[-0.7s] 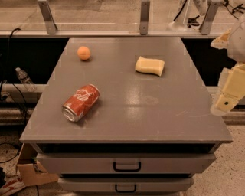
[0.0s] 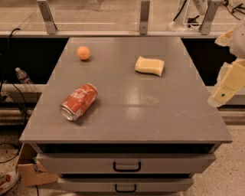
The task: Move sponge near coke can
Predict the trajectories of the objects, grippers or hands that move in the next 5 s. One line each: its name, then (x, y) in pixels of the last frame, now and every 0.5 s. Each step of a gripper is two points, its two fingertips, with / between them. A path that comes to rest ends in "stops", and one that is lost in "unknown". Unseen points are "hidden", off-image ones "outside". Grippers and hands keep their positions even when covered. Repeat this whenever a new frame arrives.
robot gripper with yellow fingers: (212, 103)/(216, 42) (197, 86)/(213, 44) (181, 81)/(199, 50) (166, 82)/(180, 54) (158, 83)/(169, 52) (155, 83)/(162, 55) (152, 80)/(156, 59) (151, 76)/(153, 63) (153, 74)/(154, 62) (156, 73)/(155, 61) (159, 75)/(156, 62)

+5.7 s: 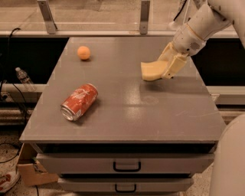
yellow sponge: (156, 70) (157, 74) (155, 80) (149, 86) (140, 90) (131, 90) (124, 91) (121, 91) (120, 91) (119, 91) (118, 91)
robot gripper with yellow fingers: (163, 77)/(158, 64) (164, 82)/(159, 68) (161, 88)/(157, 73) (155, 94)/(151, 78) (147, 98)/(142, 82) (138, 98)/(133, 83) (131, 100)/(126, 84) (128, 100)/(124, 84) (127, 100)/(122, 84) (126, 100)/(121, 83) (125, 100)/(120, 83)

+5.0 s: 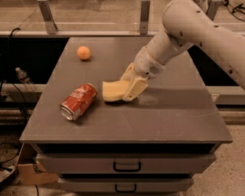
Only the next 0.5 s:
robot gripper with yellow fingers: (125, 100)/(120, 83) (131, 107)/(122, 71)

